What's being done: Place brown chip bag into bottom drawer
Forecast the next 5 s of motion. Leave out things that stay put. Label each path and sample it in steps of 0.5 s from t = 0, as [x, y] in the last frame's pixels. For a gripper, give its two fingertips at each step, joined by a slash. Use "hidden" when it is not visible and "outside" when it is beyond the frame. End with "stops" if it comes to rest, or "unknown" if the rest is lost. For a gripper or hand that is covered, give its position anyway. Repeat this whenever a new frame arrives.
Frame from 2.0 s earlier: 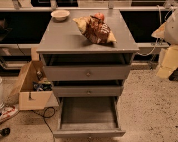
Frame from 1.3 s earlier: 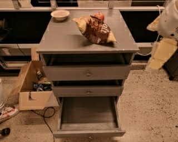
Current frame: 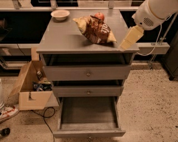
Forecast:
brown chip bag: [95, 30] [95, 30] [95, 30] [95, 30] [95, 30] [95, 30] [95, 31] [95, 28] [93, 26] [92, 23] [92, 22]
robot gripper: [121, 49]/[133, 17] [102, 42]/[114, 16] [84, 36]/[96, 14] [77, 35]/[89, 15] [75, 37]/[88, 18] [79, 35]/[88, 21] [82, 33]/[87, 23] [84, 28]/[87, 22] [87, 21]/[90, 16] [90, 18]/[92, 12] [91, 16]/[93, 11]

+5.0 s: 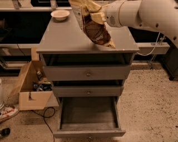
brown chip bag: [92, 22] [93, 31] [100, 44] [104, 54] [107, 64] [108, 76] [105, 90] [103, 95] [102, 100] [101, 104] [100, 108]
robot gripper: [91, 16]/[93, 11] [94, 24]/[96, 18] [103, 37]/[105, 30] [105, 48]/[107, 42] [106, 59]/[108, 53] [105, 71]/[107, 66] [103, 87]/[105, 82] [102, 91]/[104, 87] [100, 95]/[102, 92] [98, 100]/[100, 96] [97, 104]/[98, 101]

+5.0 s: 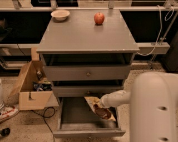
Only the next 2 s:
brown chip bag: [100, 108] [99, 110] [100, 114] [99, 114] [98, 114]
robot gripper: [97, 104]/[98, 101] [95, 105]/[97, 102] [94, 107]/[95, 104] [92, 110]/[95, 105] [88, 112]/[92, 103]

